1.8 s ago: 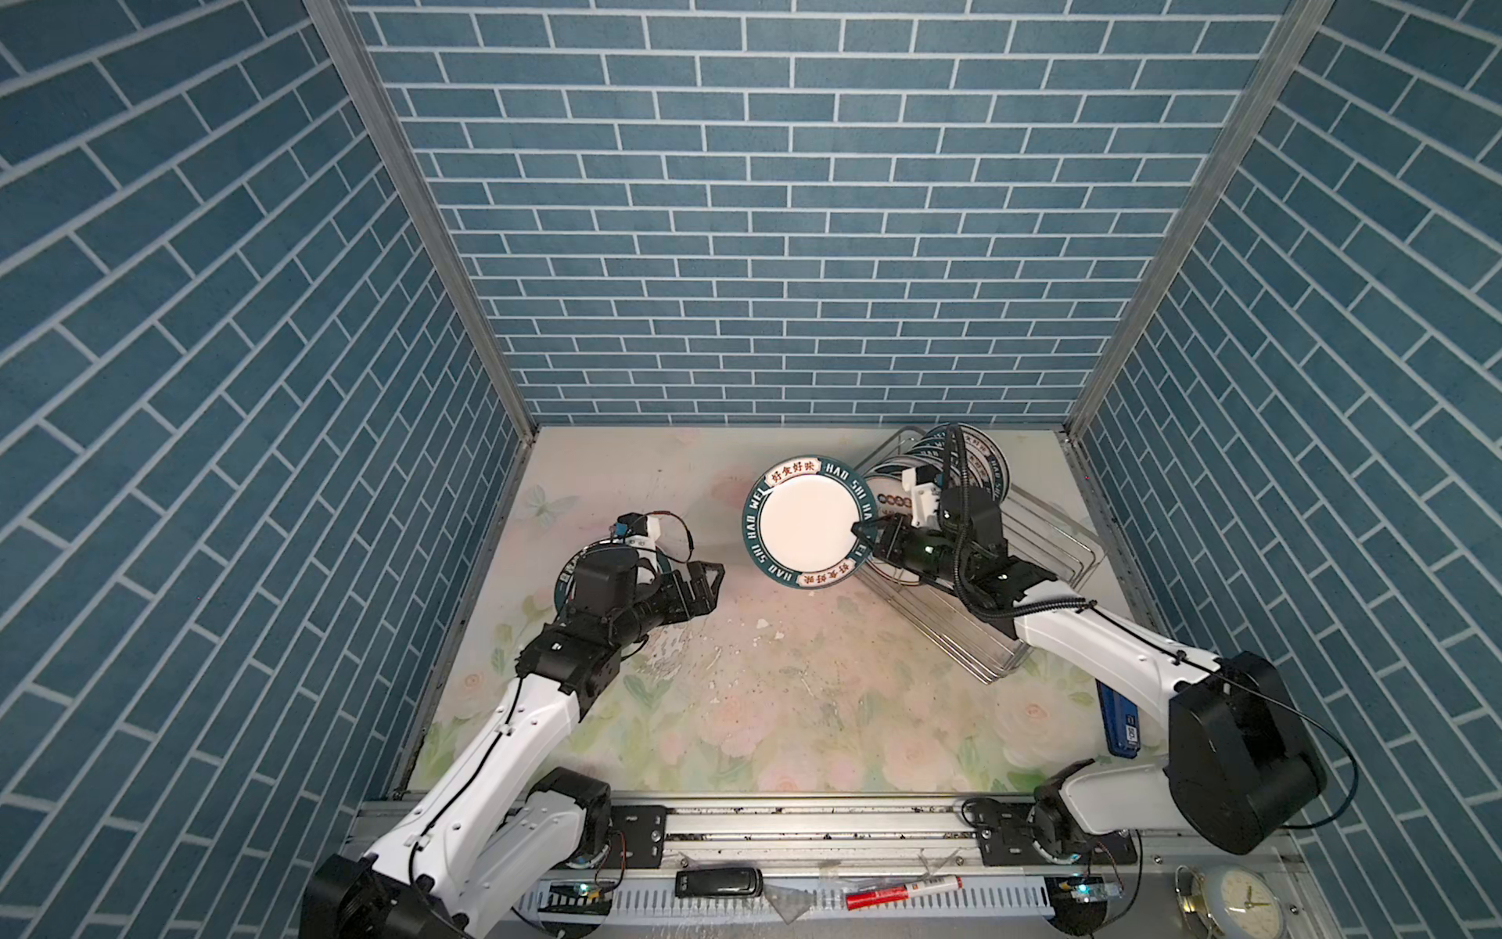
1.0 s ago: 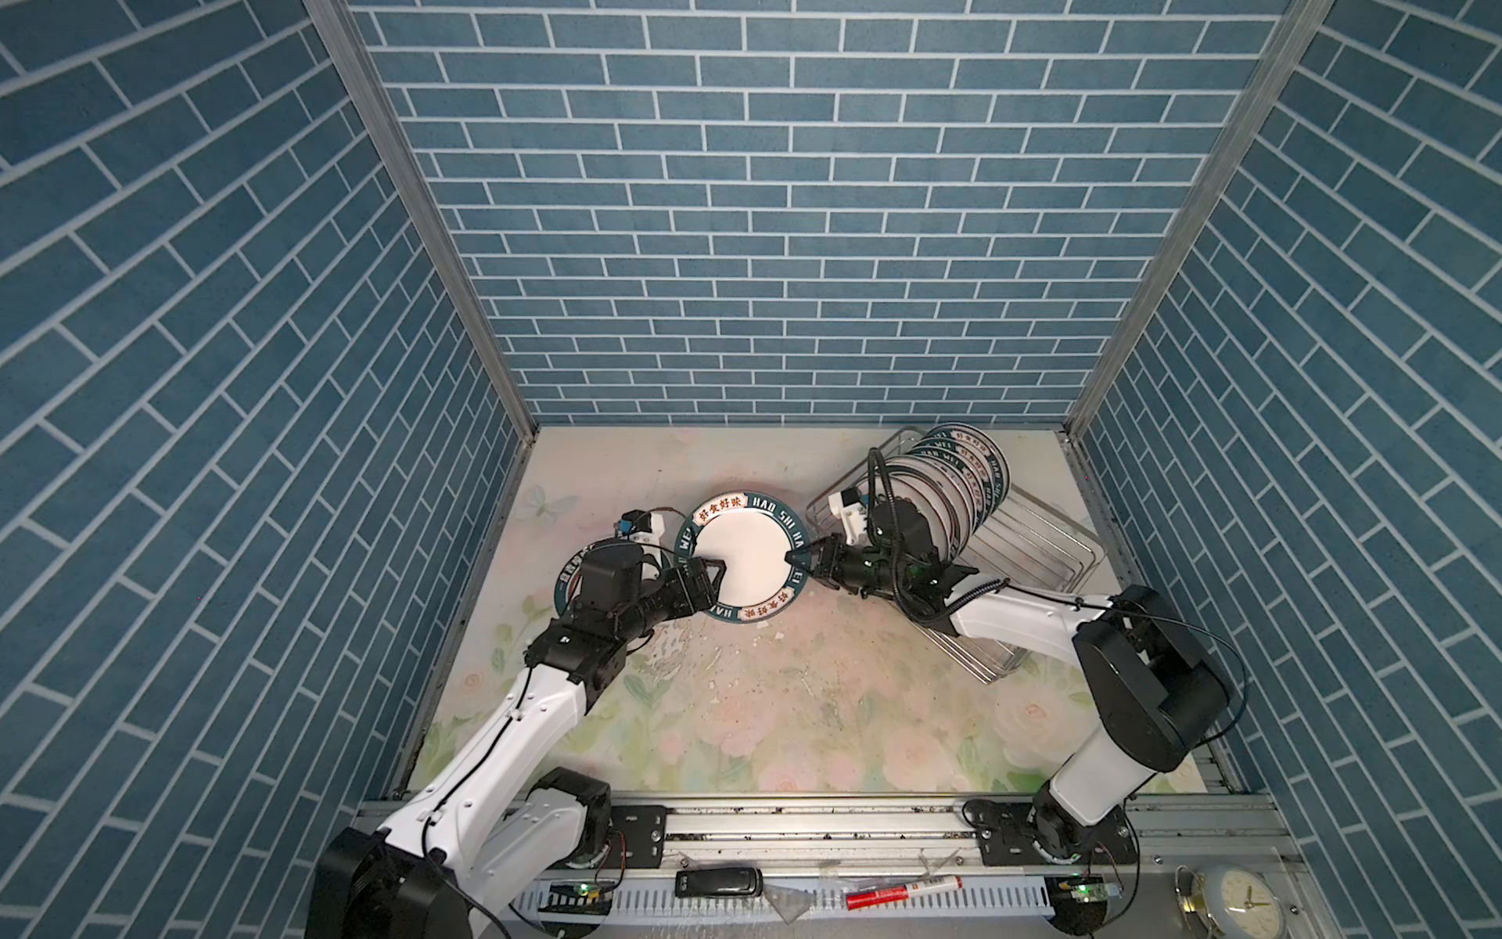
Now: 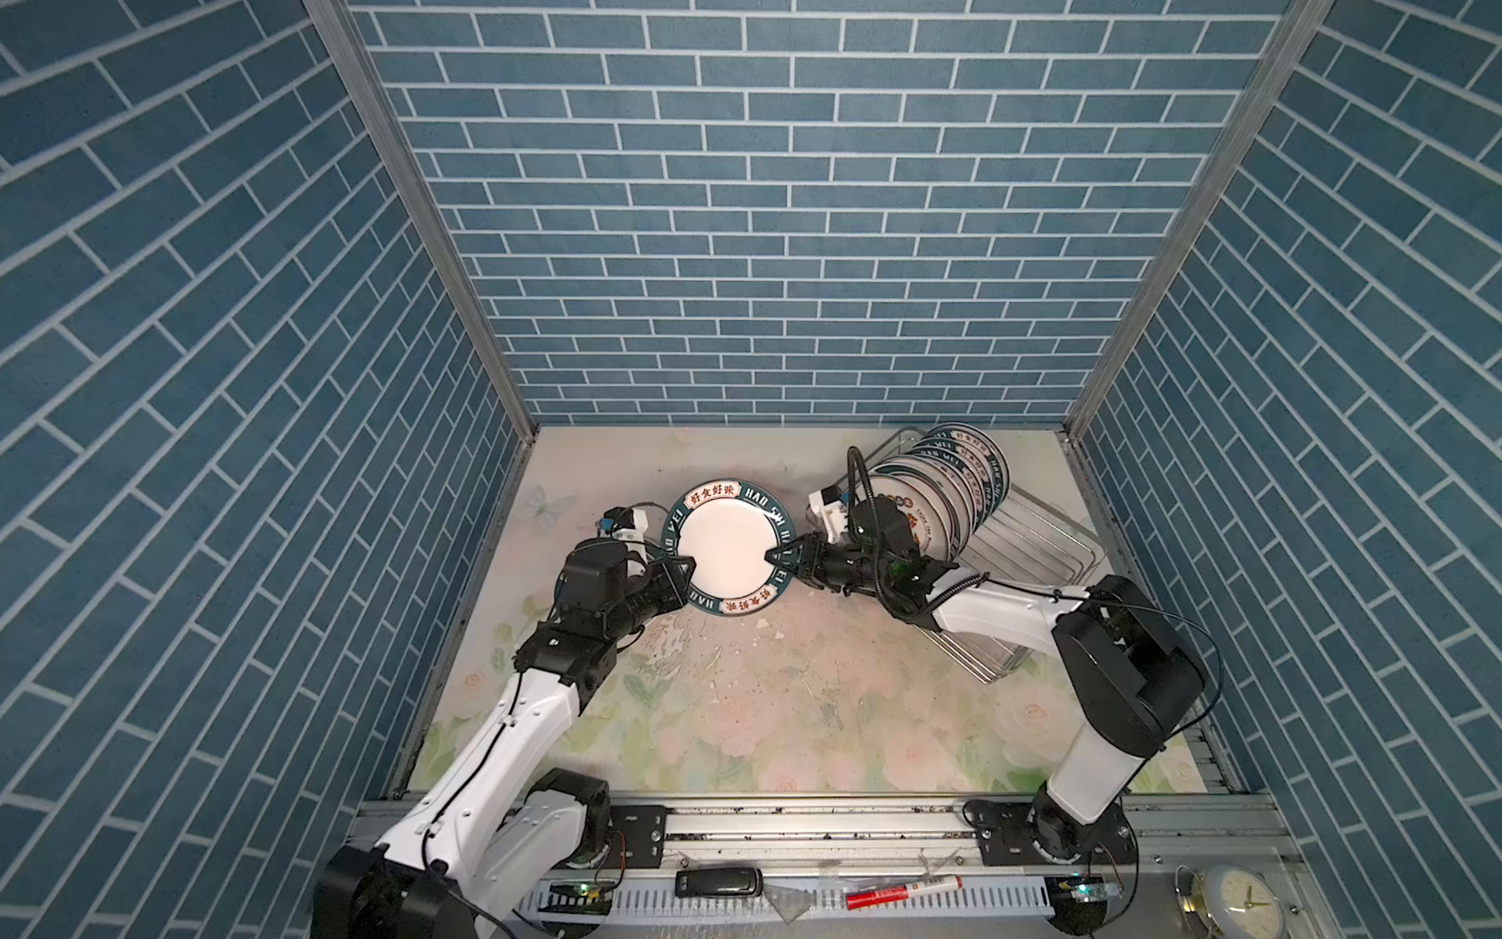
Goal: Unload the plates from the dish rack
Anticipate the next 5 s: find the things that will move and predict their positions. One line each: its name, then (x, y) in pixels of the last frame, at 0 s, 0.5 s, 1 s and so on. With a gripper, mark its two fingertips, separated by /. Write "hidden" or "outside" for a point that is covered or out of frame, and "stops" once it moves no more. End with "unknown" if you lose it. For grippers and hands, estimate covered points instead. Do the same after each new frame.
plate with green lettered rim: (730, 547) (720, 555) (670, 573) (623, 586) (610, 588) (609, 589) (609, 593) (611, 596) (615, 593) stops
robot's left gripper: (687, 566)/(695, 563) (685, 563)/(688, 562) (630, 588)/(633, 585) (587, 611)/(590, 608) (579, 612)/(581, 609) (578, 613)/(581, 608) (575, 621)/(582, 611) (569, 640)/(588, 613) (572, 641)/(591, 612) (574, 633)/(596, 603) (573, 629)/(599, 596)
robot's right gripper: (764, 556)/(770, 560) (755, 567)/(770, 574) (772, 562)/(804, 562) (787, 574)/(831, 568) (790, 589)/(835, 581) (789, 592)/(832, 583) (786, 595)/(829, 585) (784, 600)/(827, 589) (783, 604)/(826, 593) stops

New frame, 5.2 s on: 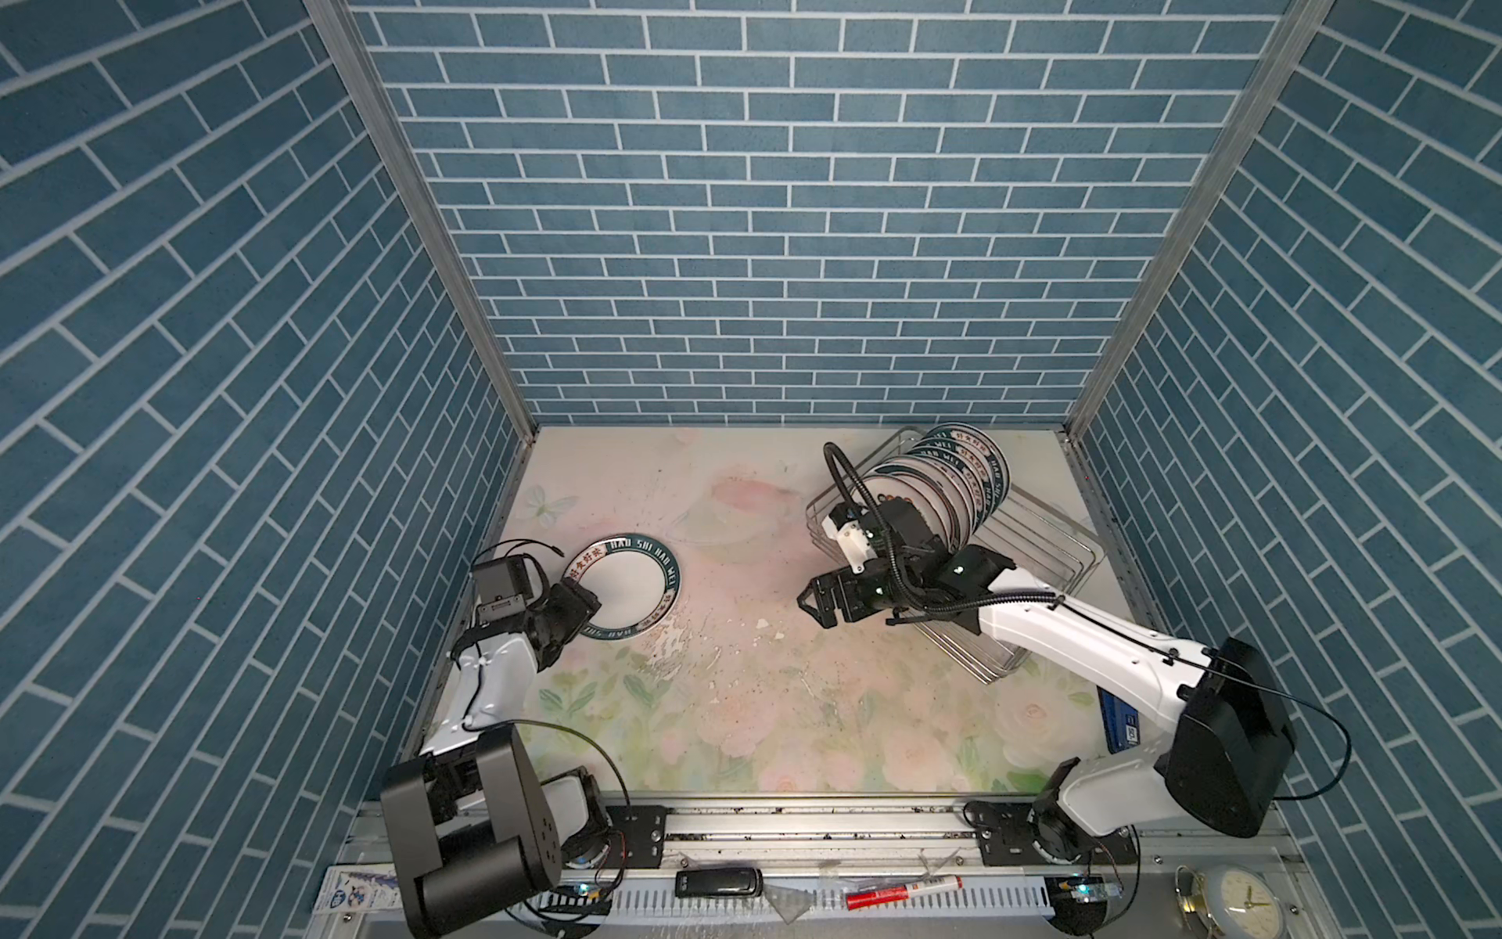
white plate with red characters: (899, 526) (899, 526) (899, 526) (899, 526) (898, 527) (896, 529) (894, 531) (892, 529) (903, 513) (882, 500) (850, 504)
robot's left gripper: (566, 630)/(595, 596) (560, 629)/(600, 586) (655, 605)/(707, 588) (681, 597)/(736, 594) (707, 600)/(761, 606) (732, 598)/(785, 613) (733, 589)/(787, 605) (729, 584)/(783, 600) (719, 573)/(776, 584) (726, 544)/(783, 561) (735, 535)/(792, 553)
robot's right gripper: (799, 603)/(847, 585) (860, 544)/(919, 519) (901, 528)/(961, 510) (900, 526)/(950, 512) (905, 520)/(939, 512) (902, 522)/(922, 517) (909, 523)/(920, 520) (913, 527)/(918, 525) (934, 512)/(938, 510) (925, 494)/(930, 493) (879, 511)/(883, 509)

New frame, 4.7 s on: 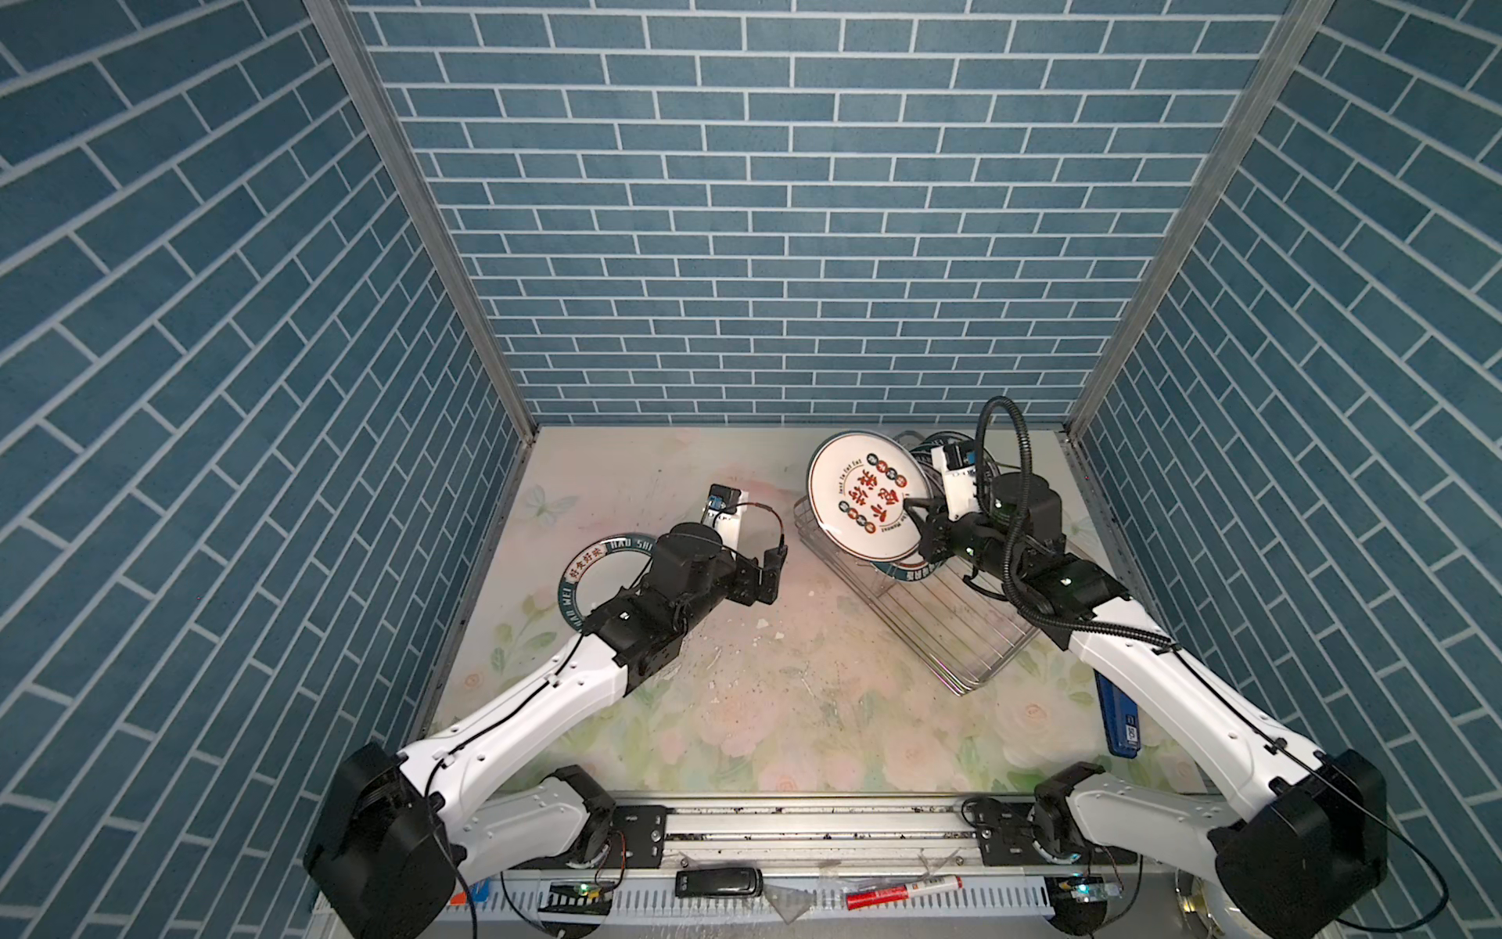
white plate with red characters: (871, 495) (837, 509) (802, 523) (799, 523) (810, 518) (809, 524) (796, 530) (756, 534) (662, 539) (605, 557) (601, 578)
robot's left gripper: (727, 533)/(785, 550) (732, 530)/(789, 548) (731, 534)/(788, 551) (737, 535)/(764, 540) (761, 525)/(767, 526) (767, 532)/(771, 532) (752, 533)/(756, 534) (715, 546)/(718, 546) (627, 559)/(630, 557) (576, 591)/(578, 588) (578, 613)/(580, 610)
robot's right gripper: (904, 503)/(908, 502) (867, 508)/(870, 507) (836, 524)/(837, 523) (826, 528)/(827, 528) (831, 525)/(836, 525) (824, 541)/(841, 542) (829, 542)/(850, 541) stops

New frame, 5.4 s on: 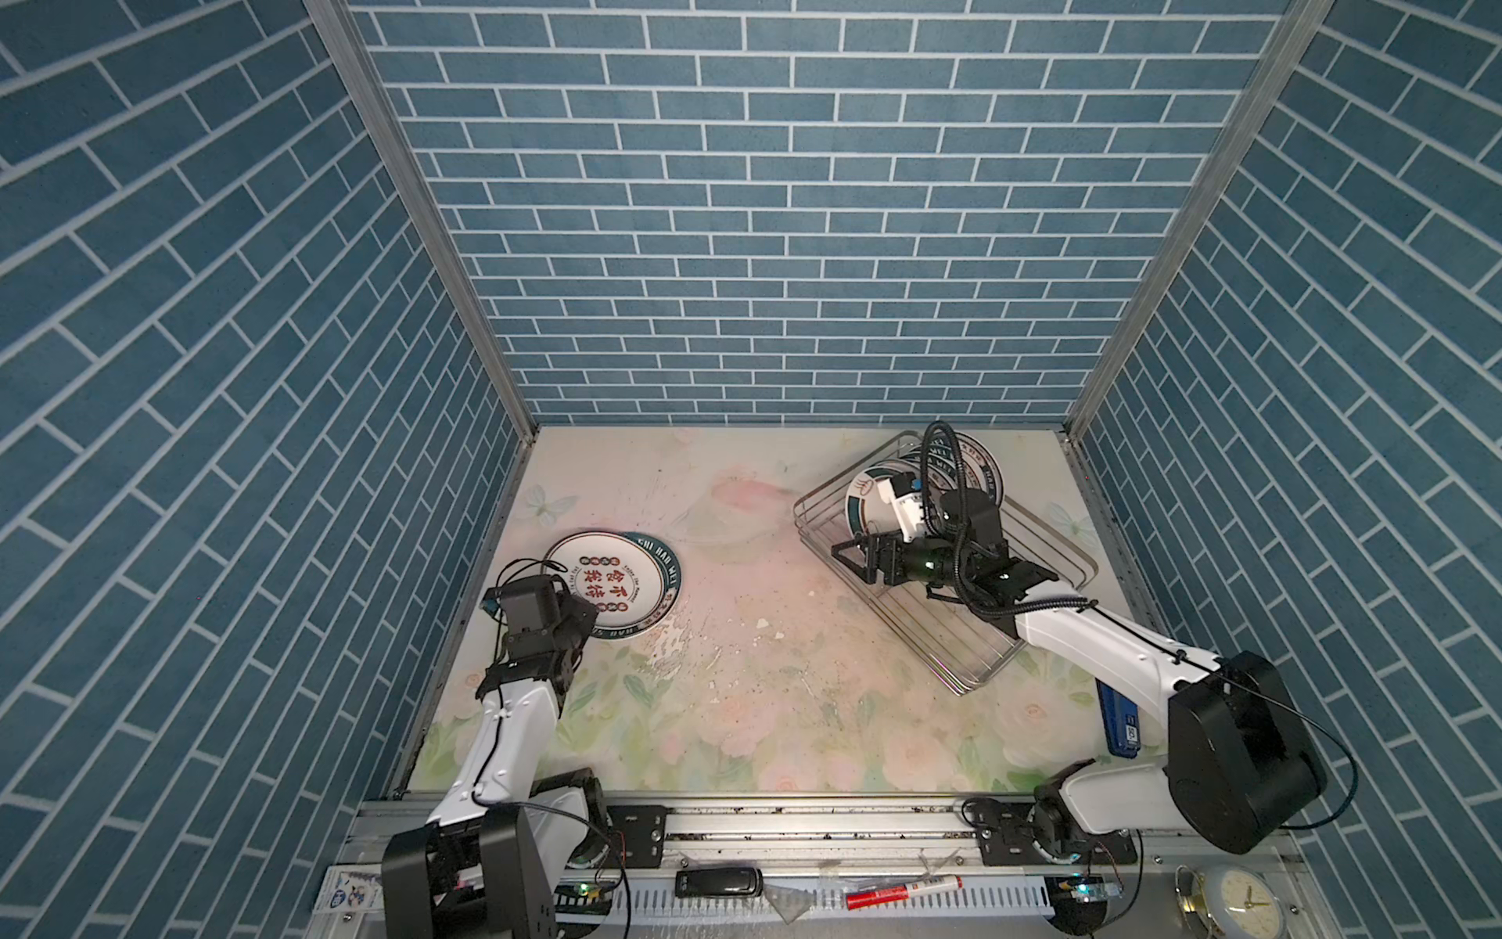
robot's left gripper: (580, 613)/(582, 609) (583, 611)/(585, 607) (582, 615)/(586, 608) (585, 630)/(593, 617) (581, 633)/(597, 608) (576, 632)/(610, 587) (580, 607)/(623, 565) (664, 560)/(718, 544) stops
robot's right gripper: (832, 551)/(858, 546) (830, 548)/(857, 542) (826, 551)/(858, 543) (829, 552)/(863, 545) (844, 552)/(887, 543) (846, 548)/(893, 535) (888, 512)/(946, 502) (895, 530)/(938, 521) (899, 535)/(937, 528) (898, 534)/(935, 528) (912, 521)/(951, 515)

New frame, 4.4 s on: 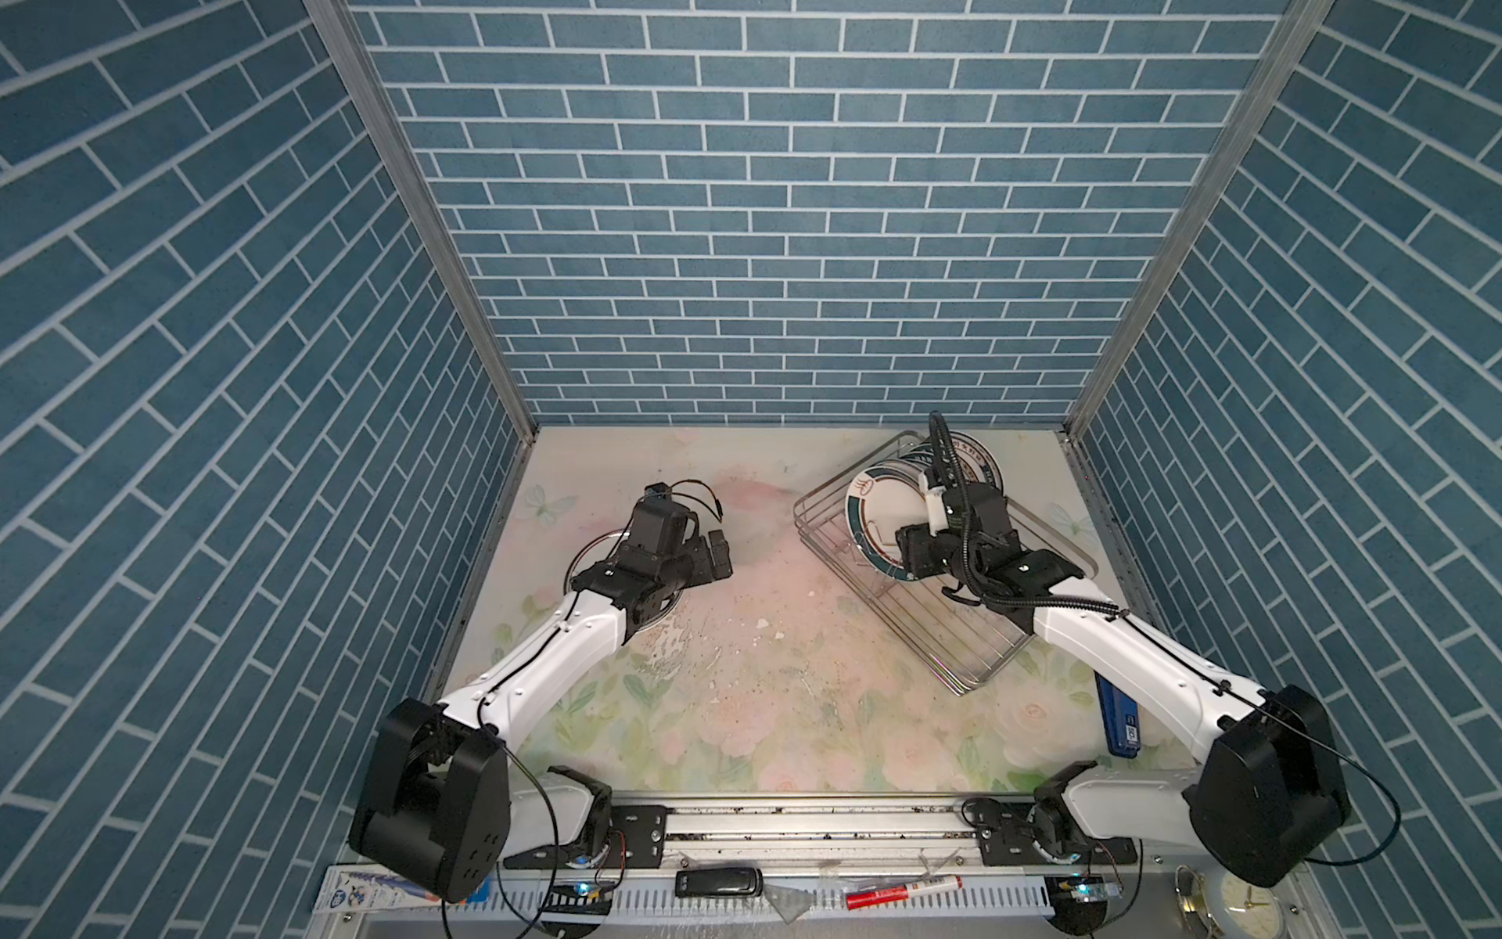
plate with green and red bands: (897, 521) (897, 521) (897, 521) (897, 521) (895, 523) (894, 523) (900, 514) (901, 480) (860, 481) (829, 490) (804, 498)
robot's left gripper: (671, 560)/(726, 547) (672, 560)/(727, 547) (672, 560)/(727, 547) (672, 560)/(727, 547) (671, 559)/(726, 547) (665, 559)/(721, 544) (681, 558)/(734, 542) (670, 542)/(725, 536) (678, 541)/(732, 536) (684, 536)/(737, 531) (708, 544)/(755, 539)
robot's right gripper: (898, 535)/(936, 528) (909, 524)/(947, 518) (907, 529)/(944, 523) (909, 535)/(941, 530) (916, 538)/(931, 536) (919, 537)/(923, 536) (927, 533)/(931, 532) (939, 500)/(944, 499) (897, 510)/(901, 509) (847, 526)/(849, 527) (825, 518)/(826, 520)

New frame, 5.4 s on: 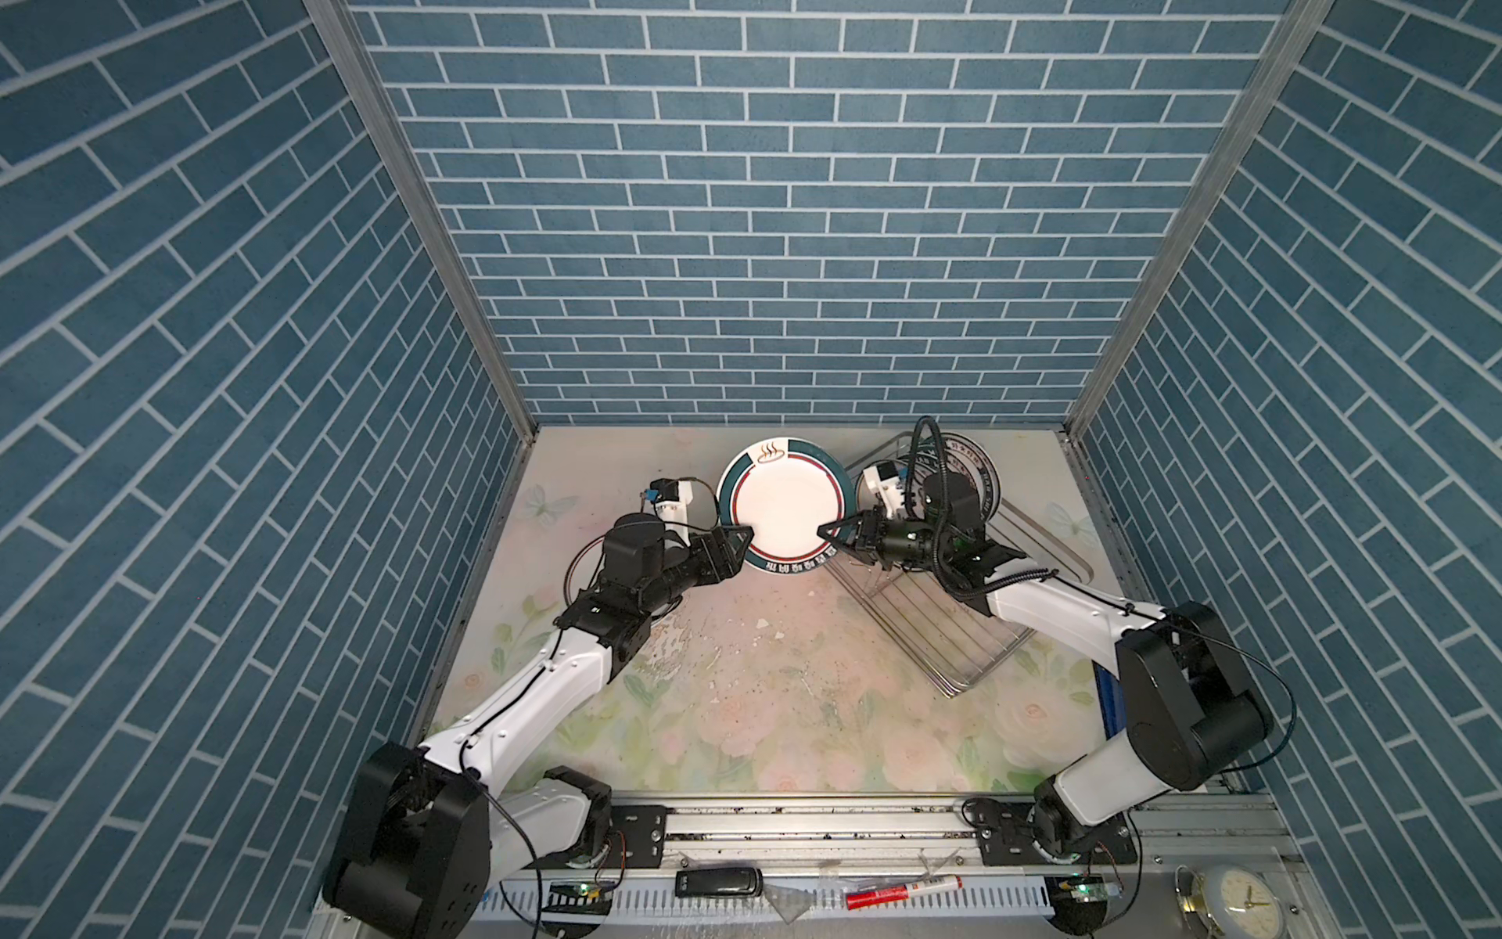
plate with green and red bands: (784, 505) (783, 511) (781, 516) (769, 522) (709, 526) (635, 543) (606, 567) (605, 576) (609, 578) stops
robot's left gripper: (720, 538)/(752, 532) (737, 542)/(747, 539) (739, 533)/(744, 532) (733, 535)/(735, 534) (668, 539)/(671, 537) (598, 574)/(601, 572) (577, 595)/(580, 592) (580, 600)/(582, 597) (579, 607)/(584, 601) (580, 614)/(588, 605) (581, 622)/(594, 607)
robot's right gripper: (818, 531)/(819, 533) (809, 545)/(810, 546) (811, 544)/(816, 547) (819, 543)/(839, 547) (839, 532)/(882, 530) (897, 509)/(958, 514) (918, 517)/(983, 518) stops

